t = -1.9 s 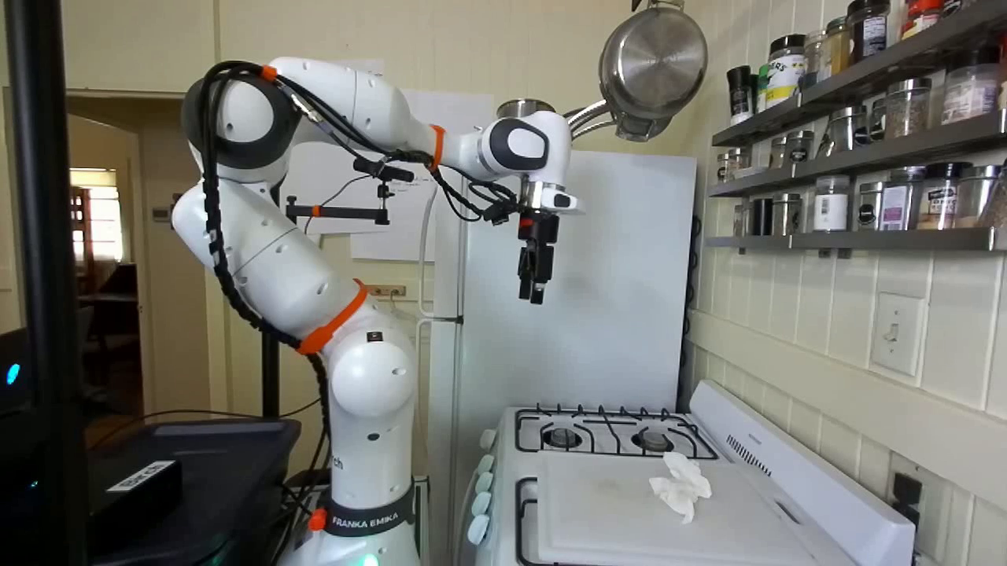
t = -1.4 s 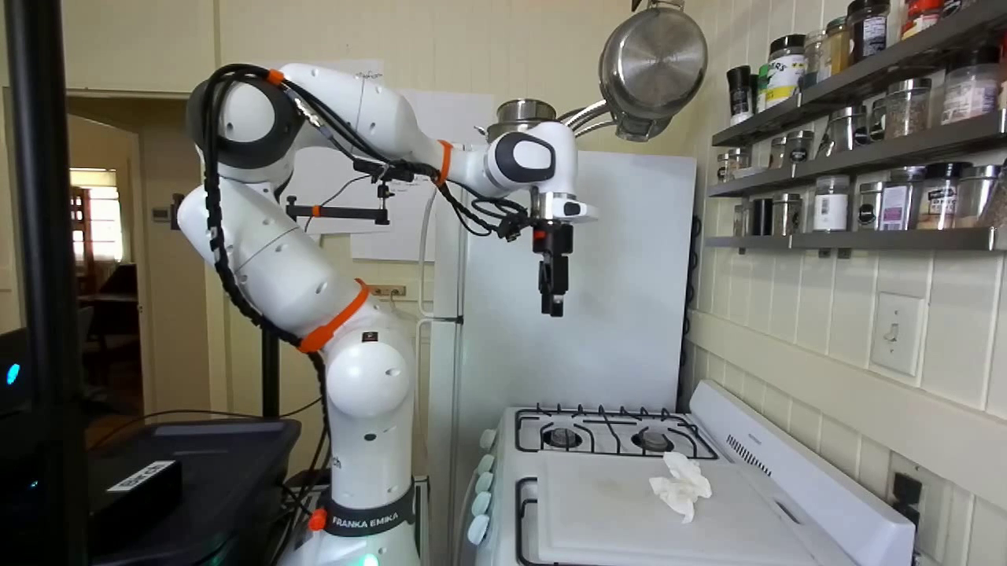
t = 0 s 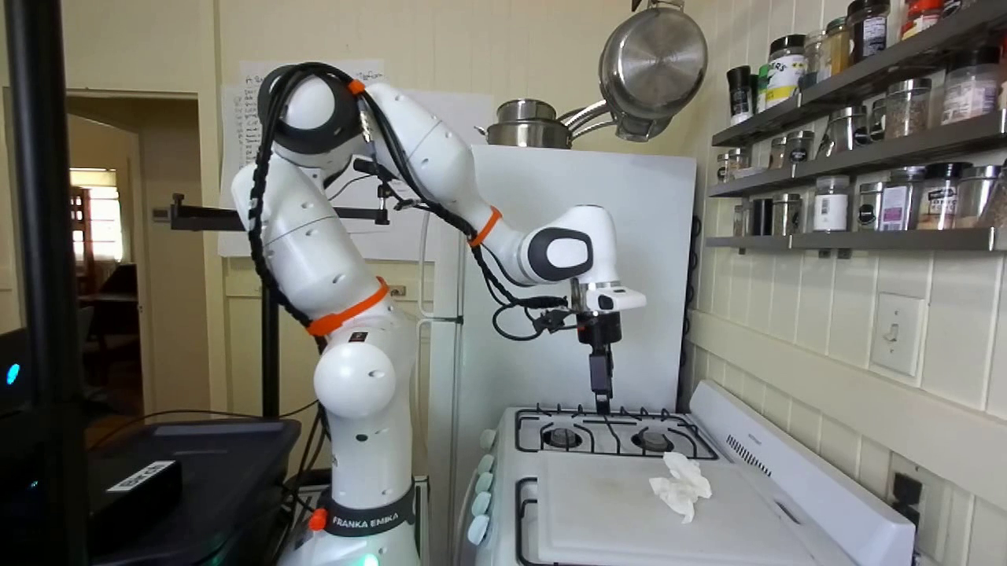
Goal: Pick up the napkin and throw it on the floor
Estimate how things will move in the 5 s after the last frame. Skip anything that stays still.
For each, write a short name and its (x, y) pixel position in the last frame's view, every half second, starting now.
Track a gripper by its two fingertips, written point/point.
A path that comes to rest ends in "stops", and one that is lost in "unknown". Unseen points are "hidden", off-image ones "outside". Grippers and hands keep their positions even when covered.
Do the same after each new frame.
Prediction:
gripper: (605, 415)/(607, 400) (631, 450)/(630, 427) (642, 461)/(640, 436) (645, 463)/(643, 438) (664, 480)/(662, 452) (671, 492)/(670, 479) (680, 480)/(680, 480) (696, 463)/(694, 457) (695, 476)/(692, 451) (690, 482)/(687, 464) (697, 477)/(697, 476)

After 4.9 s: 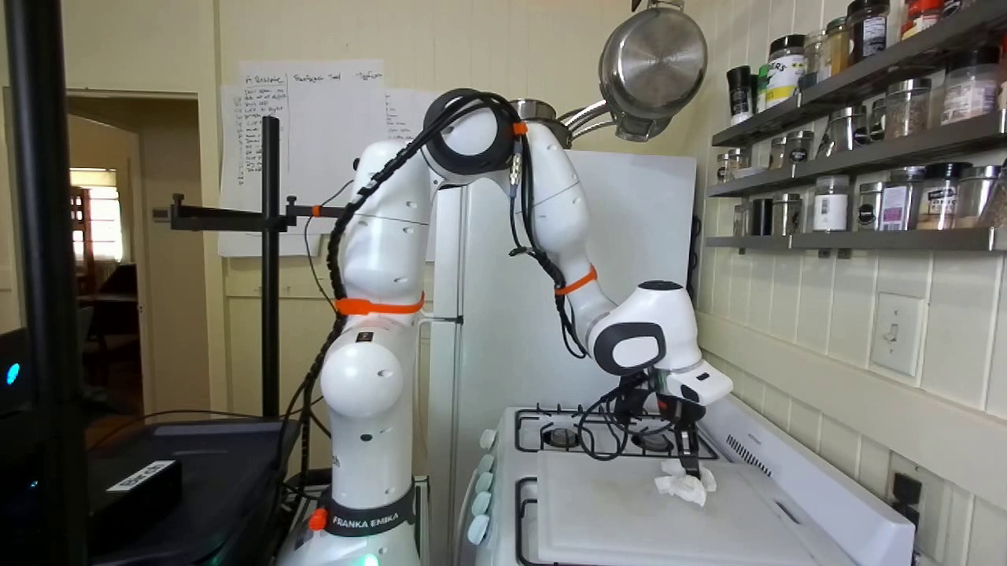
crumpled white napkin: (686, 483) (703, 486) (724, 489) (727, 527) (751, 556) hidden hidden hidden hidden hidden hidden
gripper: (694, 479)/(693, 475) (712, 466)/(712, 465) (731, 457)/(731, 456) (731, 509)/(732, 508) outside outside outside outside outside outside outside

